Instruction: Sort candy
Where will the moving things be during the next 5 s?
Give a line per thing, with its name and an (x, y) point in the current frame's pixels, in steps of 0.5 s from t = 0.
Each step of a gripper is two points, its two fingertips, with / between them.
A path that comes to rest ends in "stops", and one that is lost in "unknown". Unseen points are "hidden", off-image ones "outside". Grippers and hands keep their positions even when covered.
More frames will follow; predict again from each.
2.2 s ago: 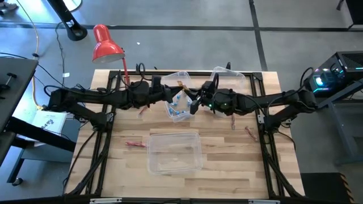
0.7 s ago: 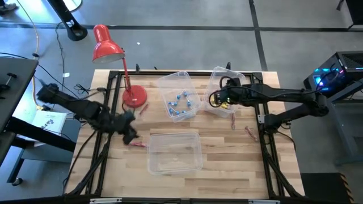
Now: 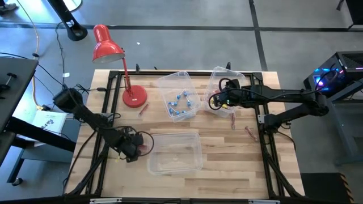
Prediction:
pink candy stick: (138, 146) (143, 135) (151, 129) (168, 146) (175, 153) (180, 160) stops
pink candy stick: (143, 110) (143, 110) (143, 110) (143, 110) hidden hidden hidden hidden (149, 120) (158, 145) (167, 163)
robot's left gripper: (134, 142)/(135, 148) (129, 142)/(130, 143) (154, 131)/(154, 131) (164, 143)/(163, 149) (143, 113)/(147, 117) (141, 110)/(146, 112) (140, 112)/(145, 115) (142, 120)/(142, 120) (148, 119)/(148, 119) (164, 146)/(164, 146) (163, 141)/(161, 148)

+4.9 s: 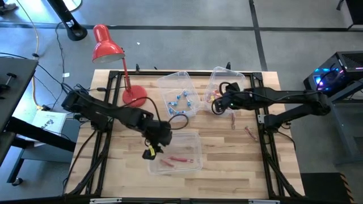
pink candy stick: (233, 120) (233, 120) (233, 120) (233, 120) (233, 120) (233, 120) (234, 120) (235, 120) hidden (192, 125) (190, 131)
yellow candy packet: hidden hidden (224, 102) (222, 101) (213, 96) (209, 96) stops
clear tub of blue lollipops: (179, 96) (179, 96) (179, 96) (178, 96) (173, 97) (170, 97) stops
clear tub of yellow candies: (223, 92) (223, 92) (223, 92) (221, 91) (210, 86) (207, 86) stops
robot's left gripper: (164, 147)/(163, 152) (157, 116)/(158, 124) (148, 94)/(152, 101) (146, 89)/(151, 96) (144, 87)/(149, 94) (140, 84)/(145, 91) (141, 85)/(146, 91) (141, 85)/(146, 91) (141, 85)/(146, 91) (136, 80)/(141, 86) (136, 80)/(141, 86)
robot's right gripper: (219, 100)/(225, 98) (218, 126)/(224, 123) (241, 109)/(246, 109) (248, 91)/(248, 91) (227, 88)/(227, 88) (238, 113)/(238, 113) (234, 118)/(235, 118) (232, 120)/(238, 119) (235, 127)/(236, 126) (212, 125)/(212, 125) (183, 147)/(183, 147)

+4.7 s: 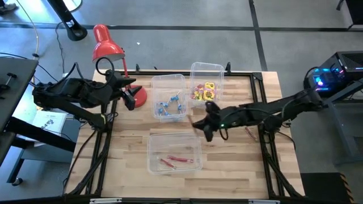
pink candy stick: (192, 125) (188, 136) (184, 146) (180, 154) stops
pink candy stick: (251, 134) (251, 134) (251, 134) (251, 134) (251, 134) (251, 134) (247, 134) (242, 134) hidden hidden hidden
robot's right gripper: (194, 125)/(194, 125) (181, 151)/(181, 151) (184, 151)/(186, 144) (220, 130)/(226, 124) (245, 134)/(251, 130) (246, 135)/(251, 130) (250, 138)/(254, 133) (236, 138)/(238, 132) (243, 136)/(245, 131) (244, 140)/(246, 135) (242, 139)/(243, 138)

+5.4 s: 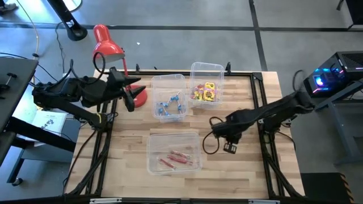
pink candy stick: (180, 160) (180, 160) (180, 160) (180, 160) (178, 156) (177, 153) (175, 150) stops
pink candy stick: (167, 164) (167, 164) (167, 164) (167, 164) (165, 159) (163, 154) (161, 150) stops
pink candy stick: (180, 154) (180, 154) (180, 154) (180, 154) (179, 151) (178, 148) (178, 144) stops
pink candy stick: hidden (188, 144) (183, 150) (183, 150) (182, 147) (181, 144) (180, 141) stops
yellow candy packet: (209, 96) (209, 96) (209, 96) (209, 96) (209, 96) (209, 96) (209, 96) (209, 96) (209, 96) (220, 100) (220, 100)
clear tub of yellow candies: (206, 86) (206, 86) (206, 86) (206, 86) (206, 86) (206, 86) (206, 86) (206, 86) (208, 86) (216, 91) (216, 91)
clear plastic tub: (175, 153) (175, 153) (175, 153) (175, 153) (173, 149) (171, 145) (168, 142) stops
robot's left gripper: (141, 79)/(145, 86) (142, 80)/(146, 88) (144, 84)/(147, 92) (151, 115)/(152, 122) (151, 143)/(151, 143) (165, 138)/(165, 138) (162, 121)/(162, 121) (165, 98)/(165, 98) (166, 105)/(166, 105) (164, 108)/(164, 108) (149, 126)/(149, 126)
robot's right gripper: (234, 141)/(234, 141) (188, 144)/(188, 144) (183, 148)/(185, 143) (197, 121)/(199, 117) (212, 126)/(212, 126) (217, 122)/(217, 122) (214, 121)/(214, 121) (215, 95)/(215, 95) (217, 96)/(217, 96) (236, 103)/(236, 103) (228, 108)/(228, 108)

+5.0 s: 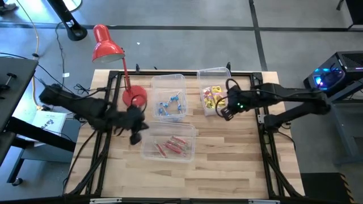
yellow candy packet: (220, 100) (220, 100) (220, 100) (220, 100) (220, 100) (220, 101) (222, 104) (223, 107) (223, 109) (223, 109) (224, 104)
clear tub of yellow candies: (216, 91) (216, 91) (216, 91) (216, 91) (216, 91) (218, 92) (220, 95) (221, 97) (222, 98) (222, 98) (222, 93)
robot's left gripper: (149, 126)/(149, 126) (146, 125)/(146, 125) (144, 122)/(144, 122) (144, 123)/(144, 123) (144, 119)/(144, 119) stops
robot's right gripper: (228, 108)/(228, 108) (218, 109)/(218, 109) (204, 129)/(204, 129) (207, 116)/(207, 116) (212, 123)/(212, 123) (210, 114)/(210, 114) (220, 117)/(220, 117) (221, 131)/(221, 131) (220, 127)/(220, 127) (229, 148)/(229, 148) (222, 134)/(222, 134)

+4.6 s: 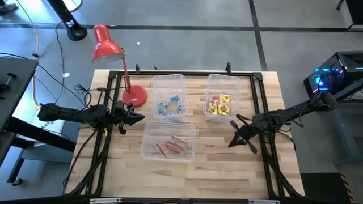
yellow candy packet: (223, 109) (224, 103) stops
robot's right gripper: (228, 147)/(228, 147) (222, 131)/(222, 131) (220, 127)/(220, 127) (221, 128)/(221, 128) (228, 125)/(228, 125) stops

